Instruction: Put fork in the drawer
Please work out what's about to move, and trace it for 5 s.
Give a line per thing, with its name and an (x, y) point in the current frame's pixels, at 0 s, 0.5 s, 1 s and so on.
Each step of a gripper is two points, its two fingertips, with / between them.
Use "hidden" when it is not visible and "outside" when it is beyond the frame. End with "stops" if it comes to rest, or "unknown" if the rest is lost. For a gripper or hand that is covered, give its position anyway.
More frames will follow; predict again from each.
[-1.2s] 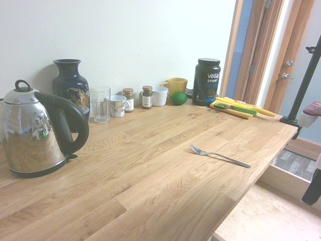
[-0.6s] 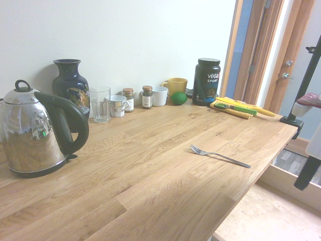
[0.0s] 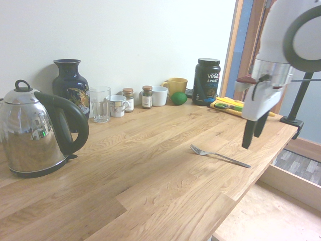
silver metal fork: (219, 156) (219, 156) (219, 156) (219, 156) (219, 156) (219, 155) (220, 155) (220, 151) (221, 144) (232, 147) (259, 164)
robot gripper: (245, 148)/(256, 136) (231, 154)/(242, 142) (217, 161)/(228, 148) (210, 162)/(221, 150) (208, 161)/(218, 151) (213, 157)/(218, 152) (215, 156)/(218, 153) (215, 152)/(218, 150) (215, 145)/(218, 143) (227, 147)/(230, 145) (254, 164)/(256, 162)

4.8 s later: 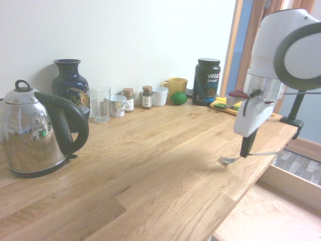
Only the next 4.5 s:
silver metal fork: (248, 156) (275, 175) (290, 188) (296, 198) (301, 207) (304, 214) (302, 231) (297, 239) (291, 240) (288, 240)
robot gripper: (243, 157)/(246, 154) (269, 176)/(272, 173) (284, 189)/(286, 186) (291, 199)/(293, 196) (296, 208)/(298, 205) (300, 216)/(302, 213) (298, 232)/(300, 229) (294, 240)/(297, 237) (290, 240)/(295, 237) (289, 240)/(296, 236)

